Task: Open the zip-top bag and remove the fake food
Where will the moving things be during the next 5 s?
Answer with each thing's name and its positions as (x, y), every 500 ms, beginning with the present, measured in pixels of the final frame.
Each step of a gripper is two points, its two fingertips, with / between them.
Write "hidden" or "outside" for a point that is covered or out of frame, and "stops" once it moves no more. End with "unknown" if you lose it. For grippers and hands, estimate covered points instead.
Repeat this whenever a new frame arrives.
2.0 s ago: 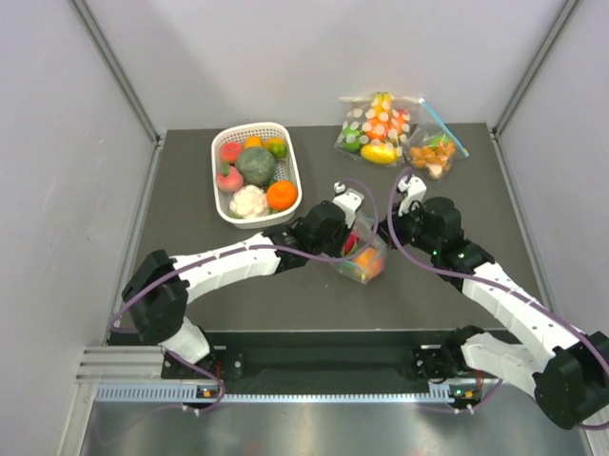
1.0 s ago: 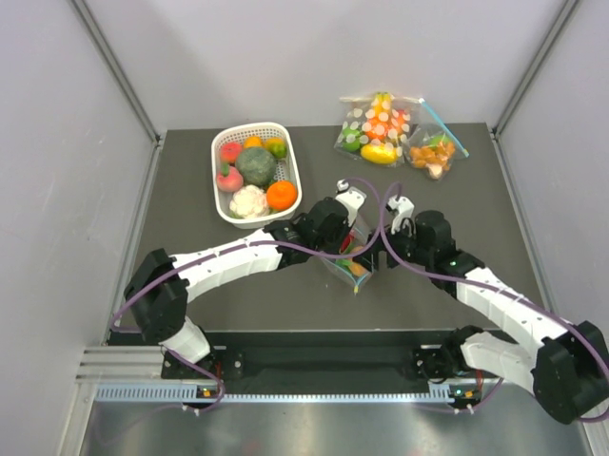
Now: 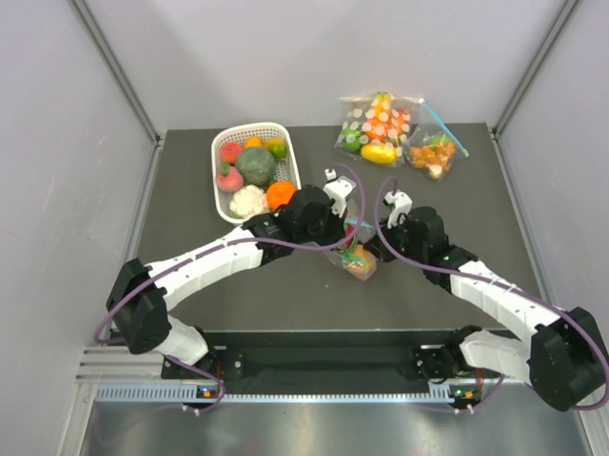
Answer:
clear zip-top bag with blue seal: (351, 244) (346, 236) (341, 229) (339, 224) (345, 223) (345, 222) (345, 221) (348, 217) (347, 212) stops
red dragon fruit: (348, 239) (345, 235) (342, 233) (342, 231) (348, 232) (355, 226) (360, 216) (342, 192) (277, 116) (259, 128) (245, 132)
orange-pink peach: (362, 261) (354, 254) (343, 243) (337, 235) (340, 234) (341, 230) stops
robot's left gripper: (343, 233)/(343, 233) (338, 222)/(338, 222) (339, 212)/(339, 212) (345, 222)/(345, 222) (353, 228)/(353, 228) (352, 226)/(352, 226) (362, 212)/(362, 212) (337, 178)/(337, 178) (281, 101)/(281, 101) (264, 117)/(264, 117) (246, 114)/(246, 114)
robot's right gripper: (365, 245)/(365, 244) (364, 241)/(366, 239) (366, 251)/(367, 251) (365, 247)/(365, 247) (368, 231)/(368, 231) (375, 227)/(375, 227) (376, 227)/(376, 227) (382, 226)/(382, 226) (383, 227)/(383, 227) (381, 229)/(381, 229) (378, 231)/(378, 231)

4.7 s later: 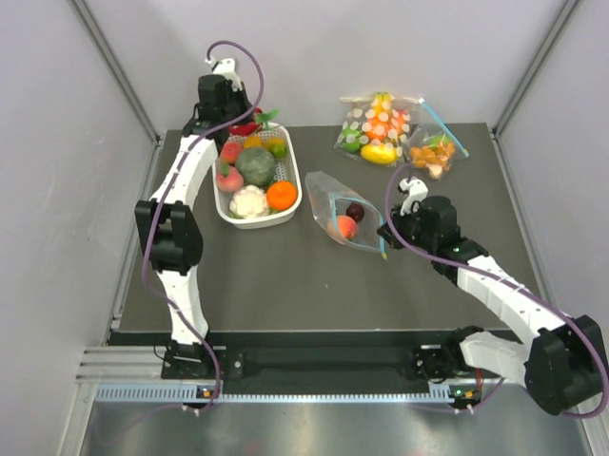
clear zip-top bag with blue seal: (345, 213) (344, 213) (344, 213) (345, 211) (359, 222) (372, 227) (376, 227) (378, 227) (382, 226) (387, 223) (390, 220)
red dragon fruit: (247, 122) (243, 140) (240, 139) (237, 135) stops
orange-pink peach: (344, 227) (341, 226) (341, 226) (343, 225) (364, 231) (383, 238) (387, 240) (385, 236) (388, 228) (395, 226) (395, 226)
robot's left gripper: (252, 109)/(252, 109) (247, 130)/(247, 130) (239, 134)/(257, 131) (244, 108)/(274, 109) (371, 154)/(400, 180) (376, 210)/(398, 233) (361, 206)/(379, 221) (363, 225)/(383, 242) (370, 218)/(392, 235) (377, 220)/(396, 234) (383, 230)/(391, 236)
robot's right gripper: (379, 229)/(379, 229) (377, 232)/(377, 232) (376, 233)/(376, 233) (377, 227)/(377, 227) (384, 218)/(384, 218) (392, 219)/(392, 219) (392, 224)/(392, 224) (389, 236)/(389, 236) (391, 234)/(391, 234) (394, 236)/(394, 236) (397, 234)/(397, 234)

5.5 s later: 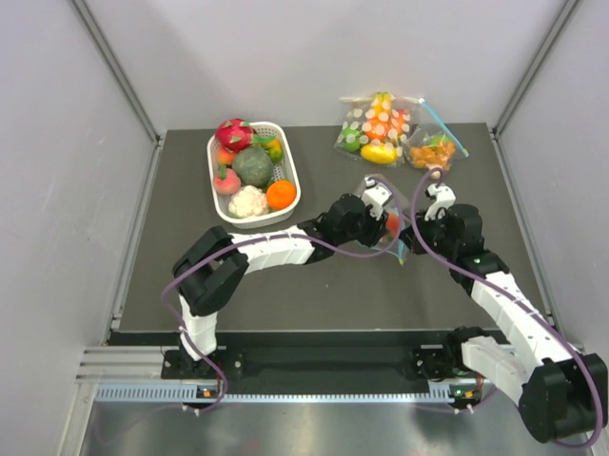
clear zip-top bag with blue seal: (385, 217) (376, 217) (369, 216) stops
orange-pink peach: (390, 225) (389, 230) (386, 233) (384, 219) (367, 191) (322, 161) (266, 158) (259, 170) (257, 175) (256, 179) (256, 180)
robot's left gripper: (378, 224)/(386, 231) (368, 232)/(376, 240) (371, 232)/(378, 239) (376, 224)/(381, 229) (378, 216)/(382, 222) (315, 164)/(323, 166) (253, 163)/(264, 163) (247, 177)/(258, 177) (241, 182)/(267, 183) (260, 170)/(291, 176) (329, 216)/(358, 229)

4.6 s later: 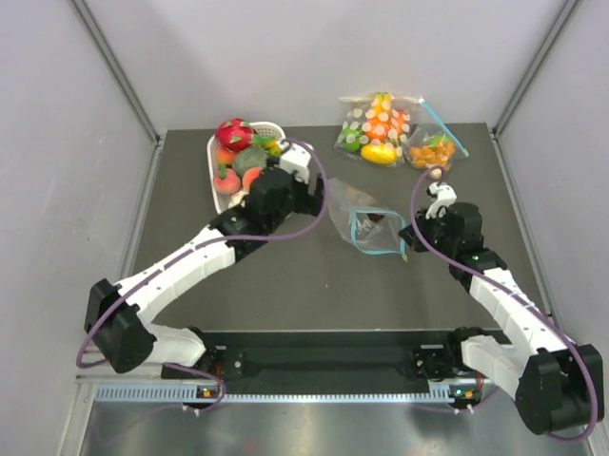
clear zip-top bag with blue seal: (365, 218) (367, 218) (358, 218) (349, 220) (350, 224) (348, 230) (349, 231) (356, 245) (356, 249) (356, 250) (353, 253)
small dark red fruit: (375, 217) (376, 215) (374, 213) (373, 212) (374, 216) (375, 228) (380, 231) (384, 234) (384, 238) (383, 246) (380, 257)
robot's left gripper: (291, 179)/(322, 190) (330, 219)/(360, 232) (336, 228)/(336, 228) (317, 240)/(317, 240) (315, 245)/(315, 245) (312, 240)/(312, 240) (300, 211)/(321, 218) (322, 239)/(328, 244) (330, 266)/(334, 271) (337, 264)/(342, 268) (355, 259)/(360, 264)
robot's right gripper: (401, 232)/(401, 232) (399, 229)/(399, 229) (381, 233)/(385, 232) (369, 201)/(386, 197) (365, 196)/(381, 195) (372, 211)/(372, 211) (381, 216)/(381, 216) (382, 218)/(382, 218) (381, 223)/(381, 223) (382, 229)/(382, 229) (376, 247)/(381, 247)

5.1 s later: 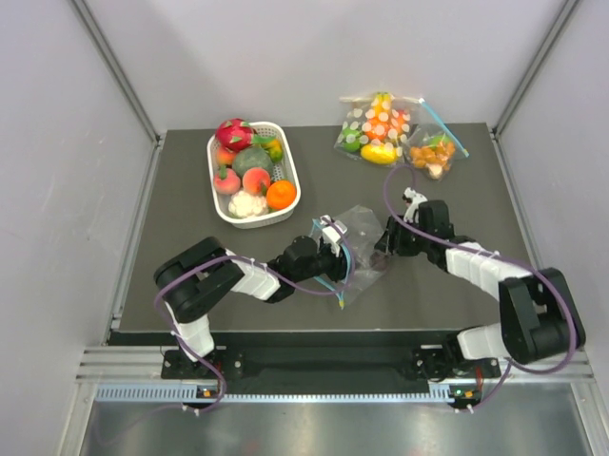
clear zip-top bag with blue seal: (352, 255) (353, 255) (355, 257) (355, 257) (356, 257) (360, 259) (366, 262) (362, 267) (362, 266) (366, 266) (368, 266)
small dark red fruit: (379, 260) (379, 262) (379, 266) (381, 269) (382, 270) (384, 272) (386, 275) stops
robot's left gripper: (356, 259)/(360, 264) (357, 260)/(361, 265) (364, 263)/(369, 269) (376, 266)/(381, 272) (375, 264)/(379, 268) (390, 266)/(394, 271) (398, 269)/(403, 277) (377, 280)/(377, 280) (382, 270)/(387, 277) (387, 267)/(393, 277) (393, 271)/(394, 272)
robot's right gripper: (376, 246)/(388, 246) (380, 252)/(397, 252) (384, 255)/(384, 255) (384, 256)/(384, 256) (384, 256)/(384, 256) (386, 254)/(386, 254) (384, 255)/(384, 255) (383, 259)/(383, 259) stops

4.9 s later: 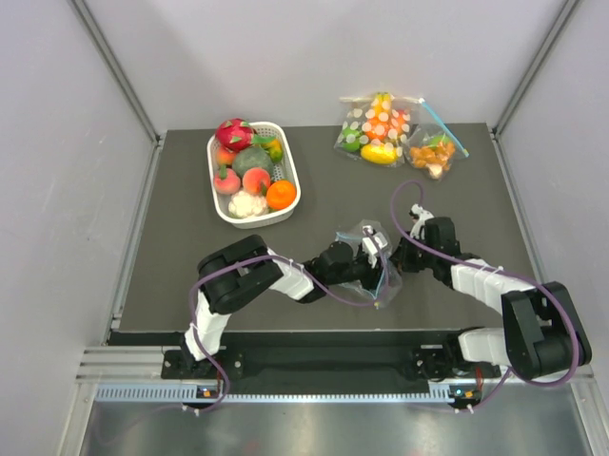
small dark red fruit: (385, 277) (375, 281) (361, 285) (343, 281) (303, 262) (276, 284) (293, 305) (293, 310) (279, 314) hidden hidden
robot's left gripper: (391, 268)/(396, 276) (378, 276)/(379, 276) (361, 282)/(362, 282) (342, 273)/(342, 274) (304, 239)/(304, 239) (262, 208)/(262, 208) (285, 264)/(294, 268) (276, 291)/(305, 298) (274, 302)/(304, 308) (281, 310)/(298, 314) (276, 257)/(293, 259)
robot's right gripper: (386, 262)/(386, 262) (387, 262)/(387, 262) (391, 251)/(391, 251) (391, 247)/(391, 247) stops

